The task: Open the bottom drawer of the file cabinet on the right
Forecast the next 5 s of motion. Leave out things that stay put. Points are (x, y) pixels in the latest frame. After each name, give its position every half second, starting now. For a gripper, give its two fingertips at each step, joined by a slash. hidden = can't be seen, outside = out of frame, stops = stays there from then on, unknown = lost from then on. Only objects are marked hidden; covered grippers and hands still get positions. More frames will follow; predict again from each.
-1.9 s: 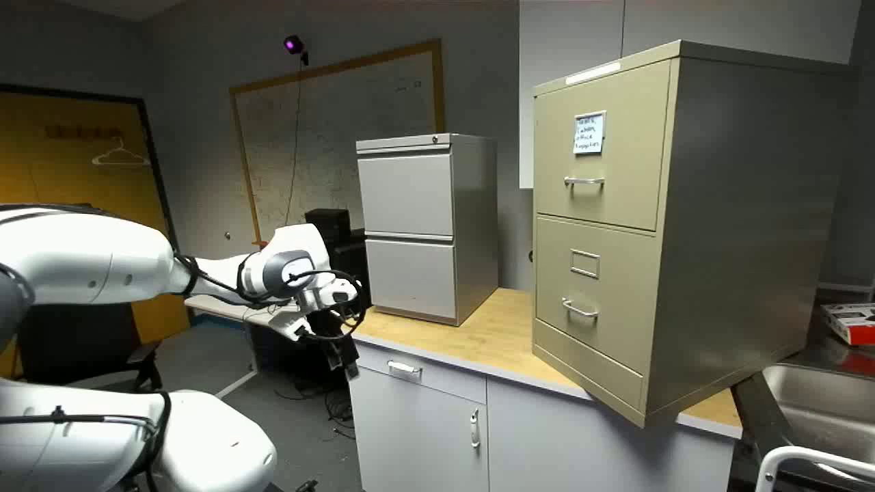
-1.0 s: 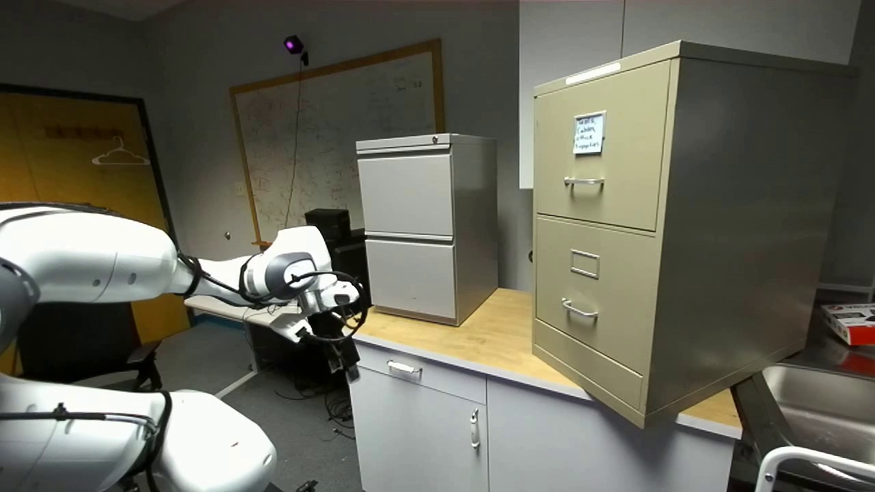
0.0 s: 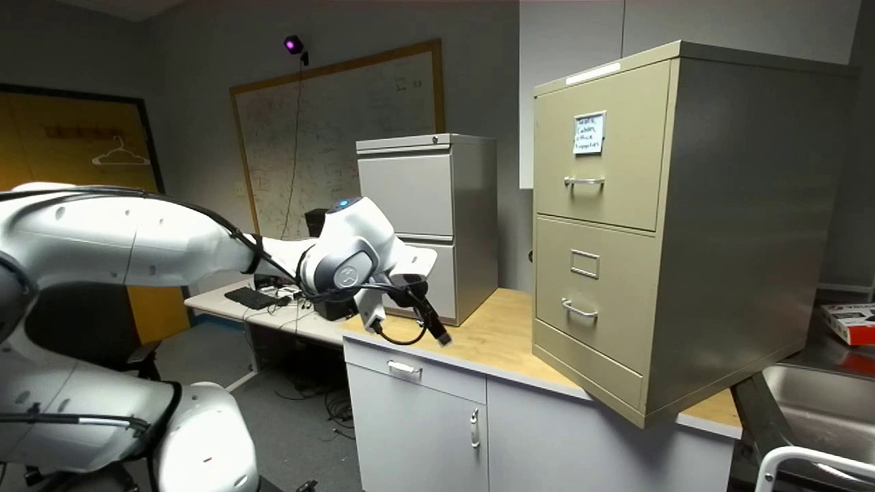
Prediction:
gripper: (446, 341)/(432, 319) (498, 315)/(482, 289) (540, 279)/(523, 250) (561, 273)/(546, 241) (579, 305)/(569, 271) (584, 319)/(576, 284) (583, 333)/(578, 299) (590, 346)/(586, 317) (589, 325)/(586, 316) stops

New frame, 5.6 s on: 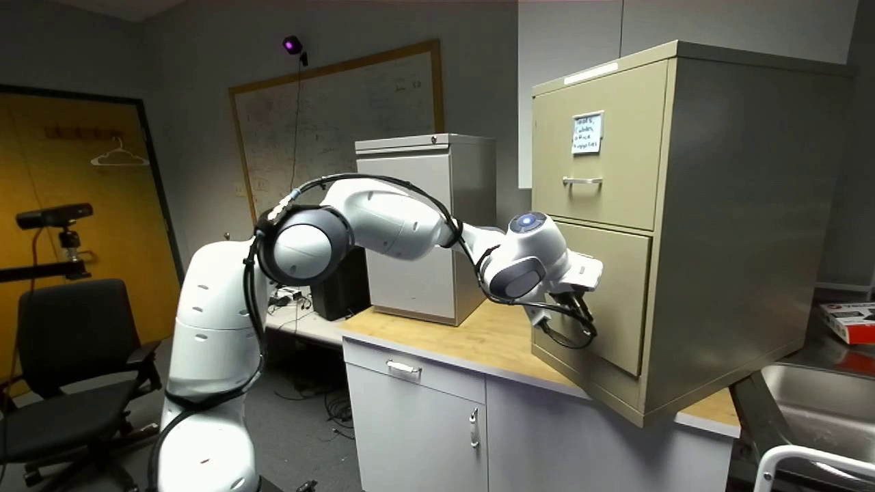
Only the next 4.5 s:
beige file cabinet drawer: (588, 294) (579, 299) (571, 304) (559, 310) (544, 317) (536, 321) (532, 323) (528, 324) (524, 325) (519, 327)
gripper: (588, 324)/(585, 319) (573, 328)/(571, 323) (551, 335)/(549, 330) (524, 344)/(522, 338) (497, 352)/(495, 346) (475, 357)/(475, 351) (471, 358)/(471, 353) (451, 373)/(449, 348) (444, 382)/(446, 348) (409, 366)/(422, 339)

